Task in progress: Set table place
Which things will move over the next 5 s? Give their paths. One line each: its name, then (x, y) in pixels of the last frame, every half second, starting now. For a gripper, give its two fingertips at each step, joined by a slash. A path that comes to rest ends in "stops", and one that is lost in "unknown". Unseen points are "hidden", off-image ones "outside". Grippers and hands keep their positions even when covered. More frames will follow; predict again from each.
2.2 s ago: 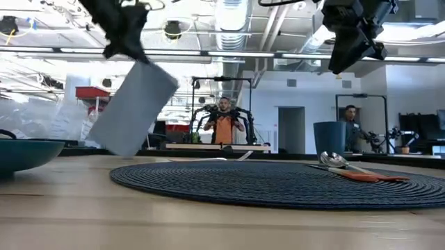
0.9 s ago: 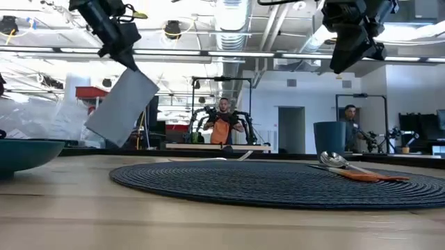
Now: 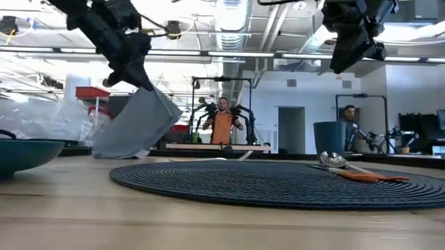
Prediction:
gray cloth napkin: (136, 127) (152, 87) (129, 137) (122, 143) (116, 150) (116, 154) stops
left gripper: (153, 91)/(151, 90) (161, 38)/(158, 37) (144, 101)/(142, 100) (130, 116)/(128, 115) (127, 122)/(122, 122) (163, 100)/(149, 108) (198, 124)/(191, 126) (212, 144)/(217, 142) (222, 156)/(229, 152) (226, 149)/(233, 146) (227, 157)/(232, 153)

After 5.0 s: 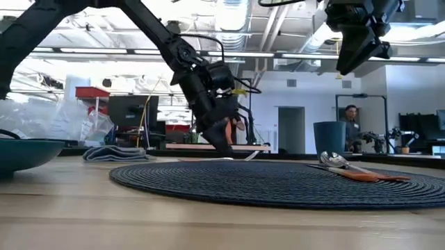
orange-handled fork: (219, 158) (218, 158) (220, 122) (191, 125) (161, 129) (132, 132) (125, 138) (121, 144) (121, 147) stops
left gripper: (227, 157)/(232, 153) (226, 159)/(229, 158) (229, 121)/(231, 119) (198, 125)/(200, 123) (167, 128)/(170, 127) (136, 132)/(139, 131) (128, 139)/(132, 139) (122, 145)/(127, 145) (119, 149)/(127, 148) (117, 148)/(130, 147) (60, 126)/(69, 121)

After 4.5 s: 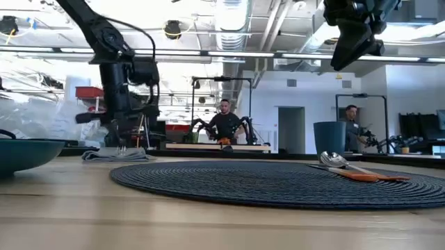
teal plate: (3, 156) (3, 156) (5, 156) (15, 157) (69, 144) (188, 113) (250, 141) (260, 140) (263, 143) (265, 147) (267, 150)
left gripper: (117, 148)/(130, 147) (60, 126)/(69, 121) (14, 113)/(19, 107) (5, 136)/(7, 136) (44, 137)/(43, 141) (152, 106)/(149, 110) (211, 135)/(206, 138) (218, 137)/(213, 140) (221, 136)/(215, 139) (223, 134)/(217, 138) (218, 136)/(213, 139)
right gripper: (337, 71)/(332, 65) (344, 74)/(339, 69) (350, 77)/(345, 71) (352, 76)/(347, 70) (351, 74)/(346, 69) (345, 72)/(339, 67) stops

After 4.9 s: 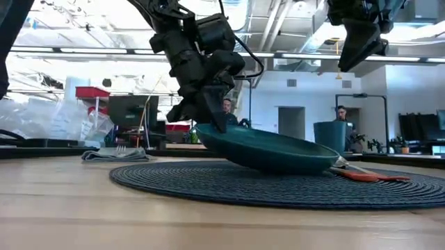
gray cloth napkin: (115, 155) (115, 155) (115, 155) (115, 155) (115, 155) (115, 155) (120, 155) (121, 149) (114, 145) (105, 144) (95, 145)
left gripper: (225, 133)/(219, 138) (189, 145)/(190, 144) (154, 156)/(160, 151) (136, 140)/(145, 134) (136, 143)/(143, 136) (137, 159)/(139, 152) (137, 161)/(139, 157) (137, 147)/(138, 144) (130, 135)/(132, 132) (125, 130)/(127, 127) (119, 127)/(122, 125)
right gripper: (344, 72)/(339, 67) (343, 73)/(337, 67) (342, 73)/(336, 67) (340, 76)/(333, 71) (342, 90)/(335, 85) (345, 96)/(338, 92) (345, 97)/(338, 92) (346, 97)/(339, 92) (343, 96)/(336, 91) (340, 94)/(333, 89) (337, 93)/(330, 88)

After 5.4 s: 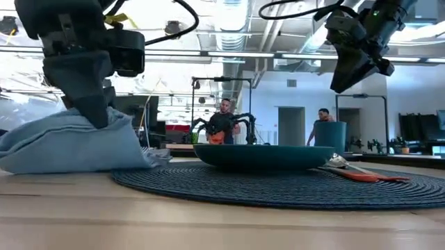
gray cloth napkin: (78, 146) (72, 155) (70, 163) (71, 165) stops
orange-handled fork: (122, 156) (113, 156) (111, 156) (111, 156) (105, 156) (91, 149) (81, 123) (86, 120) (98, 134) (115, 156) (115, 156)
left gripper: (102, 128)/(104, 126) (75, 131)/(85, 127) (96, 141)/(102, 137) (104, 154)/(110, 151) (101, 158)/(106, 155) (102, 152)/(105, 150) (103, 128)/(106, 127) (106, 127)/(110, 126) (118, 137)/(122, 136) (124, 136)/(135, 134) (190, 52)/(200, 51)
right gripper: (338, 94)/(331, 88) (339, 94)/(332, 88) (340, 94)/(333, 88) (340, 94)/(333, 88) (340, 94)/(333, 88) (340, 94)/(333, 88) (340, 94)/(333, 88) (341, 94)/(334, 88) (341, 94)/(334, 88) (340, 95)/(333, 90) (338, 102)/(331, 98)

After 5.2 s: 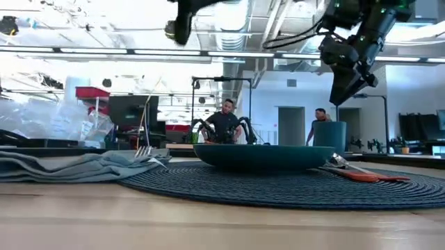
blue cup: (330, 142) (330, 142) (339, 137) (360, 130) (367, 132) (362, 135) (357, 139) stops
left gripper: (233, 0)/(240, 0) (234, 0)/(240, 0) (240, 2)/(242, 1) (247, 7)/(246, 3) (243, 9)/(242, 3) (232, 11)/(232, 3) (222, 13)/(222, 2) (203, 48)/(201, 39) (177, 106)/(175, 101) (154, 35)/(154, 26) (79, 26)/(79, 18)
right gripper: (337, 106)/(330, 102) (332, 119)/(329, 116) (338, 125)/(337, 122) (357, 121)/(356, 118) (364, 106)/(362, 102) (355, 66)/(349, 62) (346, 26)/(337, 23) (359, 17)/(350, 13) (388, 29)/(379, 24) (405, 59)/(399, 53) outside

